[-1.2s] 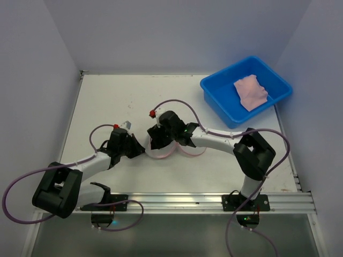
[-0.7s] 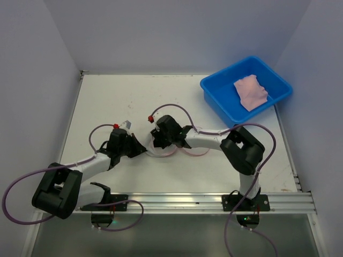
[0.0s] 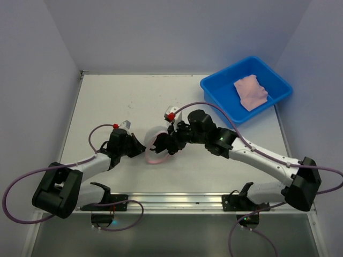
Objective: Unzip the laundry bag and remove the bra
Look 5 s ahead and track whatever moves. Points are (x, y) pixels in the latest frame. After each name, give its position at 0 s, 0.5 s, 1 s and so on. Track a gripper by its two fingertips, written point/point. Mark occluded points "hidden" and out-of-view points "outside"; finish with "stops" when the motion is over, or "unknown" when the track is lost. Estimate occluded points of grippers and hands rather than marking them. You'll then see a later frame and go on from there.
white mesh laundry bag with pink trim: (163, 143) (177, 144) (177, 146) (177, 146) (177, 146) (176, 144) (173, 143) (172, 142) (174, 144) (175, 148) (173, 149)
black bra: (164, 142) (184, 130) (215, 84) (233, 98) (229, 99) stops
robot's left gripper: (146, 149)/(146, 149) (146, 151)/(146, 151) (145, 154)/(145, 154) (145, 154)/(145, 154) (145, 154)/(145, 154) (143, 150)/(143, 150) (141, 151)/(141, 151) (142, 152)/(142, 152) (150, 148)/(150, 148) (157, 151)/(157, 151) (156, 154)/(157, 153)
robot's right gripper: (165, 140)/(165, 140) (183, 128)/(183, 128) (225, 74)/(225, 74) (231, 94)/(233, 95) (227, 83)/(244, 90) (204, 135)/(219, 140) (201, 141)/(212, 145) (209, 142)/(209, 142) (197, 125)/(197, 125) (164, 141)/(164, 141) (161, 149)/(161, 149)

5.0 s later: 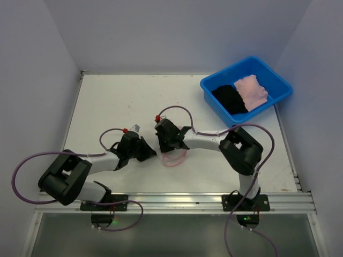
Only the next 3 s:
white mesh laundry bag with pink trim: (173, 149) (175, 147) (184, 145) (190, 143) stops
robot's left gripper: (157, 154)/(157, 154) (141, 149)/(152, 144) (135, 141)/(149, 136) (126, 132)/(142, 126) (98, 116)/(116, 109) (45, 119)/(70, 109) (54, 128)/(77, 118)
robot's right gripper: (162, 149)/(162, 149) (163, 145)/(164, 145) (168, 137)/(177, 136) (174, 119)/(192, 117) (245, 102)/(265, 109) (278, 126)/(299, 132) (277, 132)/(299, 136)

